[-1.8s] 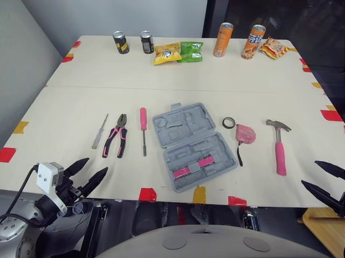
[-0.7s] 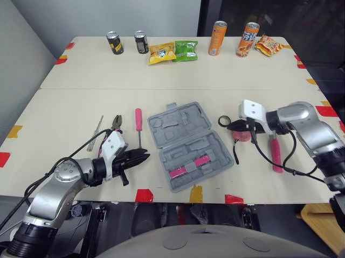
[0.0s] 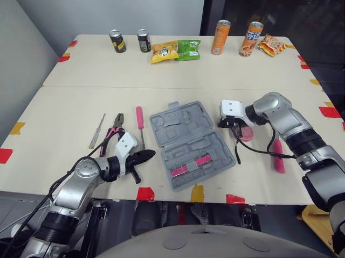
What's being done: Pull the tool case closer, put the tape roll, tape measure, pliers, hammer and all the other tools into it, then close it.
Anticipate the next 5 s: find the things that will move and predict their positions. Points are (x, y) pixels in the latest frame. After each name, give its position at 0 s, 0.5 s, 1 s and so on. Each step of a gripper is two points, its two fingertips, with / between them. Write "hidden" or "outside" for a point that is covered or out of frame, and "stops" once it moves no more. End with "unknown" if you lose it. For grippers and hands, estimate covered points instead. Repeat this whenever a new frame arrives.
grey tool case: (193, 146) (192, 145) (193, 145) (192, 150) (192, 156) (194, 163) (195, 169) (195, 173) (194, 173) stops
left gripper: (154, 151)/(155, 153) (164, 146)/(163, 148) (165, 145)/(164, 147) (163, 146)/(163, 148) (163, 149)/(163, 151) (164, 155)/(164, 158) (165, 161)/(164, 164) (160, 164)/(160, 166) (134, 157)/(138, 162) (108, 150)/(117, 157) (85, 158)/(102, 165)
right gripper: (219, 124)/(218, 126) (215, 126)/(213, 128) (215, 128)/(214, 131) (218, 141)/(217, 143) (221, 151)/(220, 153) (224, 159)/(223, 161) (225, 164)/(224, 167) (231, 166)/(229, 169) (252, 160)/(248, 167) (273, 154)/(267, 165) (304, 161)/(290, 175)

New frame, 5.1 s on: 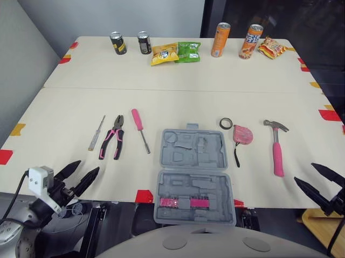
black tape roll: (227, 122) (227, 122) (224, 121) (224, 121) (208, 123) (171, 131) (163, 134) stops
pink tape measure: (245, 134) (245, 134) (240, 132) (240, 132) (240, 132) hidden hidden hidden hidden hidden (237, 134)
left gripper: (81, 160)/(99, 167) (121, 115)/(135, 135) (139, 121)/(147, 149) (141, 124)/(149, 152) (134, 129)/(143, 155) (113, 137)/(124, 158) (104, 141)/(115, 163) (103, 142)/(113, 164) (104, 144)/(114, 164) (108, 141)/(119, 160) (112, 136)/(126, 154)
right gripper: (311, 163)/(294, 177) (261, 104)/(249, 125) (229, 113)/(227, 129) (225, 115)/(223, 126) (207, 120)/(206, 127) (171, 127)/(170, 134) (163, 131)/(162, 137) (162, 130)/(161, 139) (160, 128)/(160, 142) (159, 128)/(159, 142) (158, 131)/(158, 141)

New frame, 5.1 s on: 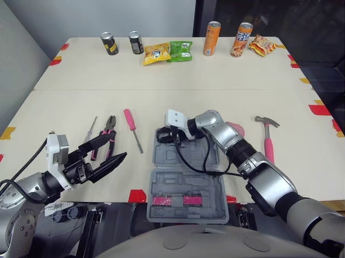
pink tape measure: (237, 134) (237, 134) (237, 134) (237, 134) (237, 134) (237, 134) (237, 134) (237, 134) (238, 143) (242, 165) (245, 183)
left gripper: (113, 135)/(127, 153) (103, 140)/(118, 154) (89, 150)/(106, 161) (95, 138)/(113, 147) (120, 114)/(134, 132) (136, 126)/(139, 156) (144, 129)/(140, 162) (142, 127)/(136, 160) (145, 129)/(140, 162) (150, 129)/(148, 162) (154, 130)/(154, 163)
right gripper: (158, 132)/(158, 141) (195, 132)/(193, 144) (266, 150)/(253, 168) (289, 162)/(272, 177) (259, 116)/(245, 135) (256, 137)/(239, 148) (239, 141)/(225, 149) (234, 145)/(225, 149) (236, 159)/(230, 162) (240, 180)/(236, 182) (247, 195)/(242, 201)

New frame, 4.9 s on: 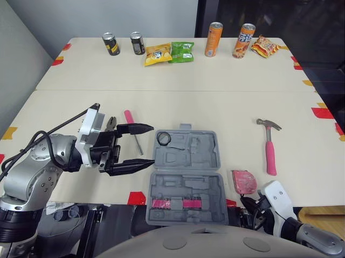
pink tape measure: (245, 183) (245, 183) (245, 183) (245, 183) (245, 182) (233, 139) (215, 139) (210, 138) (206, 138) (202, 138) (202, 138)
left gripper: (154, 128)/(155, 161) (153, 137)/(151, 172) (139, 149)/(133, 185) (131, 153)/(127, 189) (131, 153)/(127, 188) (136, 147)/(135, 182) (129, 142)/(134, 171) (127, 144)/(133, 173) (126, 146)/(131, 175) (125, 147)/(130, 176) (124, 144)/(130, 173)
right gripper: (244, 197)/(240, 198) (260, 190)/(248, 210) (244, 161)/(247, 193) (239, 167)/(244, 197) (239, 169)/(242, 195) (226, 128)/(229, 151) (212, 131)/(213, 149) (208, 130)/(210, 148) (205, 129)/(206, 147) (203, 128)/(202, 146) (199, 128)/(198, 140)

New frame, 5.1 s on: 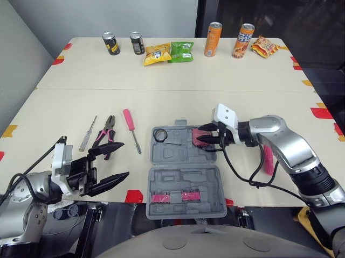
pink and black pliers: (107, 138) (107, 138) (107, 138) (107, 138) (107, 138) (107, 138) (107, 138) (107, 138) (107, 137) (106, 136) (114, 134)
left gripper: (124, 144)/(129, 173) (124, 143)/(129, 171) (116, 139)/(126, 161) (109, 136)/(122, 151) (83, 160)/(101, 168) (79, 150)/(98, 155) (87, 143)/(105, 146) (98, 138)/(113, 140) (101, 135)/(114, 138) (101, 133)/(114, 137) (111, 130)/(121, 136)
right gripper: (198, 128)/(197, 138) (201, 129)/(198, 139) (207, 126)/(203, 135) (213, 123)/(209, 131) (267, 160)/(253, 174) (257, 139)/(246, 161) (239, 124)/(233, 151) (222, 113)/(223, 144) (218, 113)/(220, 144) (218, 114)/(220, 146) (209, 115)/(210, 145)

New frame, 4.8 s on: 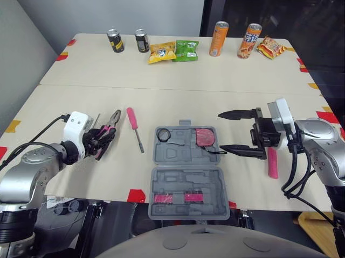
pink and black pliers: (105, 135) (126, 132) (146, 129) (159, 124) (165, 126) (193, 138) (193, 144) (184, 147) (178, 151) (177, 153) (176, 154)
left gripper: (101, 132)/(114, 136) (127, 128)/(133, 137) (150, 123)/(151, 137) (161, 116)/(163, 132) (163, 116)/(164, 134) (154, 121)/(157, 145) (123, 133)/(124, 159) (115, 138)/(115, 165) (118, 140)/(118, 167) (120, 140)/(120, 168) (122, 141)/(123, 168)
right gripper: (218, 116)/(219, 147) (197, 115)/(195, 143) (178, 115)/(174, 141) (174, 118)/(168, 138) (179, 124)/(176, 133) (208, 133)/(204, 145) (209, 139)/(205, 149) (198, 142)/(196, 150) (192, 145)/(190, 155) (188, 146)/(187, 156) (183, 146)/(181, 153)

